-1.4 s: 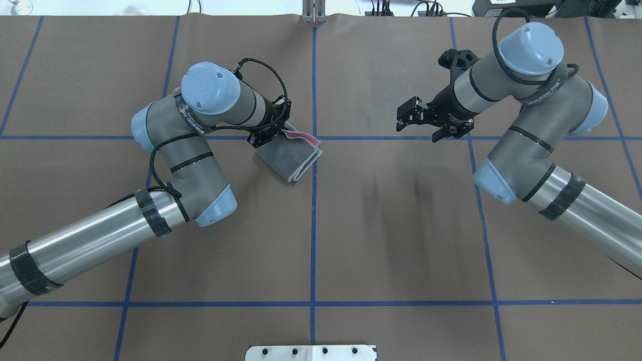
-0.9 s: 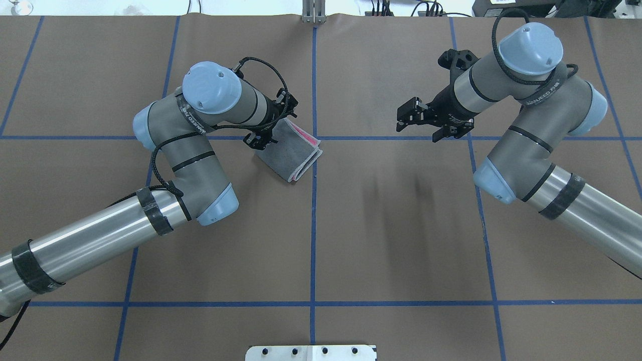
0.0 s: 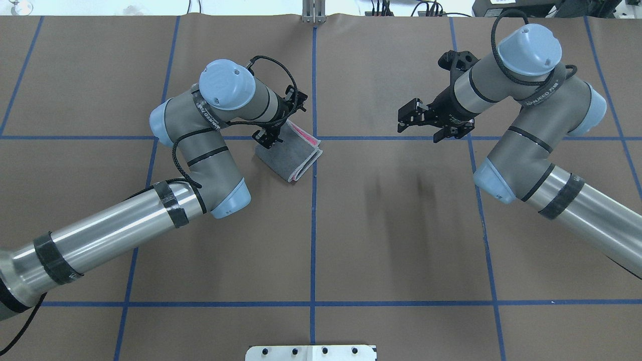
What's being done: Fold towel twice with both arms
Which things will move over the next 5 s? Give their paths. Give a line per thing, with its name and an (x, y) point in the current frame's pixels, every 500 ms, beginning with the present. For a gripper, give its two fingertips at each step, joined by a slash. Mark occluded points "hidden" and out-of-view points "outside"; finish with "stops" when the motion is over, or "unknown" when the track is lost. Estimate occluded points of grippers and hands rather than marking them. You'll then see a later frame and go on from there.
robot's left gripper: (281, 139)/(302, 111) (280, 137)/(301, 110) (280, 123)/(301, 95) (262, 93)/(285, 66) (197, 68)/(229, 50) (105, 64)/(144, 62) (29, 60)/(71, 66) outside outside outside outside
robot's right gripper: (400, 130)/(433, 139) (400, 130)/(433, 139) (402, 127)/(435, 137) (413, 115)/(446, 124) (455, 99)/(490, 102) (520, 76)/(556, 71) (562, 67)/(598, 61) (594, 85)/(632, 75) (615, 99)/outside outside outside

